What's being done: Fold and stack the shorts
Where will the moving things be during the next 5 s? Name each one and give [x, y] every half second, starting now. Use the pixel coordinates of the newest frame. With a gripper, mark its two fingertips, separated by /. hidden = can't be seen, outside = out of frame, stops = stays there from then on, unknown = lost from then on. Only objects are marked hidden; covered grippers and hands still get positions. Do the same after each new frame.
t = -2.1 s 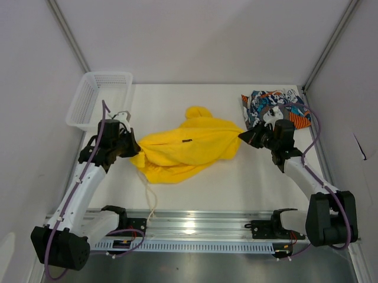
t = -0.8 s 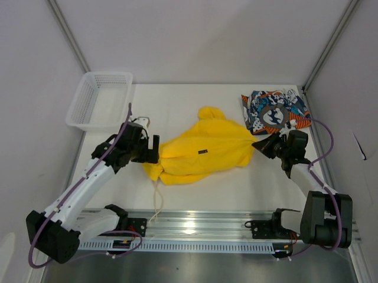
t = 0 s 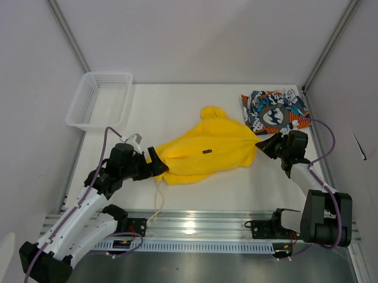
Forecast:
robot's left gripper: [151, 172]/[167, 168] [152, 178]/[165, 170] [155, 180]/[165, 170] [157, 174]/[163, 164] [155, 166]/[159, 160] [155, 160]/[157, 155] [155, 155]/[157, 151] [154, 154]/[156, 148] [157, 152]/[160, 144] [161, 146]/[161, 146] [160, 145]/[163, 140]

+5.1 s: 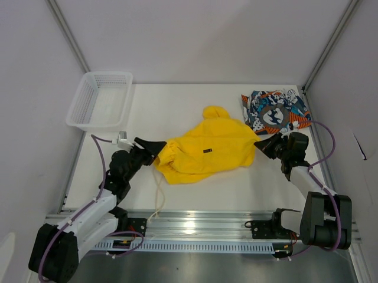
yellow shorts: [207, 148] [206, 149] [188, 144] [184, 133] [184, 133] [183, 142] [183, 159] [183, 138] [190, 101] [178, 170] [174, 181]
robot's left gripper: [161, 147]/[165, 142] [165, 153]/[165, 153] [141, 126]/[141, 126] [136, 109]/[136, 109] [130, 108]/[130, 108] [118, 105]/[118, 105] [100, 127]/[100, 127] [99, 69]/[99, 69] [99, 68]/[99, 68] [92, 128]/[92, 128] [119, 109]/[119, 109]
robot's right gripper: [255, 143]/[255, 143] [255, 143]/[255, 143] [251, 136]/[251, 136] [260, 107]/[260, 107] [267, 99]/[267, 99] [279, 97]/[279, 97] [310, 107]/[310, 107] [291, 60]/[291, 60] [294, 61]/[294, 61] [325, 123]/[325, 123] [258, 107]/[258, 107]

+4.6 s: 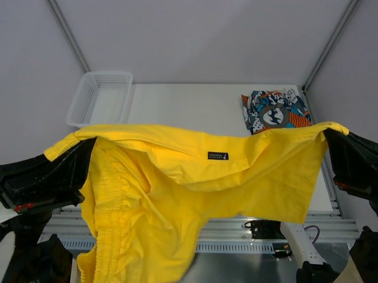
yellow shorts: [174, 187] [174, 180] [173, 171] [175, 149] [178, 148] stops
robot's left gripper: [91, 125]/[91, 125] [124, 117]/[124, 117] [142, 122]/[142, 122] [144, 99]/[145, 98] [136, 90]/[150, 82] [136, 96]/[152, 89] [127, 136]/[143, 126] [122, 157]/[136, 145] [120, 163]/[132, 150] [115, 162]/[127, 149] [112, 163]/[123, 148]
robot's right gripper: [330, 117]/[330, 117] [251, 121]/[251, 121] [240, 128]/[240, 128] [242, 108]/[242, 108] [238, 89]/[246, 97] [238, 94]/[247, 99] [204, 143]/[208, 144] [205, 154]/[206, 154] [211, 148]/[213, 149] [203, 179]/[212, 178] [200, 212]/[211, 208]

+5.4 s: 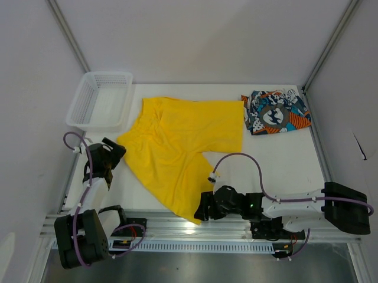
yellow shorts: [180, 148] [180, 148] [180, 147] [181, 143] [181, 146] [184, 140] stops
robot's right gripper: [194, 216]/[205, 213] [192, 216]/[199, 214] [188, 217]/[188, 217] [200, 194]/[200, 194] [200, 204]/[200, 204] [221, 171]/[221, 171] [215, 178]/[220, 179] [213, 197]/[217, 196] [213, 198]/[215, 197] [211, 203]/[213, 202] [212, 198]/[212, 198]

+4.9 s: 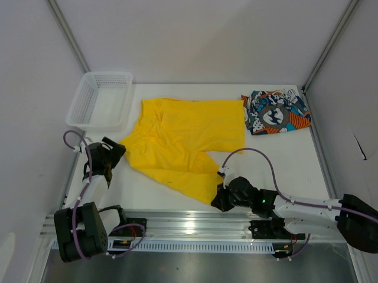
yellow shorts: [185, 141] [188, 138] [189, 136] [190, 135] [190, 134] [191, 133] [193, 131] stops
robot's left gripper: [112, 161]/[122, 147] [115, 159]/[124, 145] [120, 152]/[125, 145] [127, 151]/[127, 151] [129, 152]/[129, 152] [139, 155]/[139, 155] [147, 145]/[147, 145] [138, 146]/[144, 137] [134, 155]/[139, 148] [136, 152]/[142, 143] [139, 148]/[142, 141]
robot's right gripper: [211, 203]/[211, 203] [222, 179]/[222, 179] [234, 170]/[234, 170] [233, 164]/[233, 164] [232, 162]/[232, 162] stops

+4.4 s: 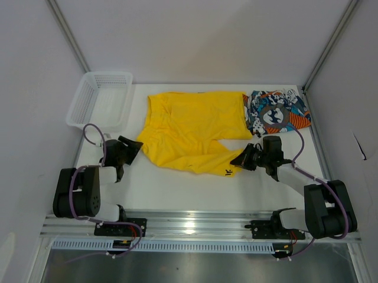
yellow shorts: [194, 130] [193, 130] [193, 131] [189, 132] [190, 140] [185, 145] [184, 145] [180, 140] stops
robot's left gripper: [136, 152]/[141, 143] [138, 149]/[142, 141] [140, 145]/[140, 145] [128, 143]/[128, 143] [121, 145]/[121, 145] [111, 140]/[111, 140] [110, 137]/[110, 137] [111, 126]/[111, 126] [111, 121]/[111, 121] [106, 117]/[106, 117] [107, 121]/[107, 121]
robot's right gripper: [231, 162]/[231, 162] [230, 163]/[230, 163] [228, 164]/[228, 164] [226, 178]/[226, 178] [227, 193]/[227, 193] [228, 182]/[228, 182] [226, 154]/[226, 154] [228, 137]/[228, 137] [230, 133]/[230, 133] [238, 139]/[238, 139] [236, 137]/[236, 137]

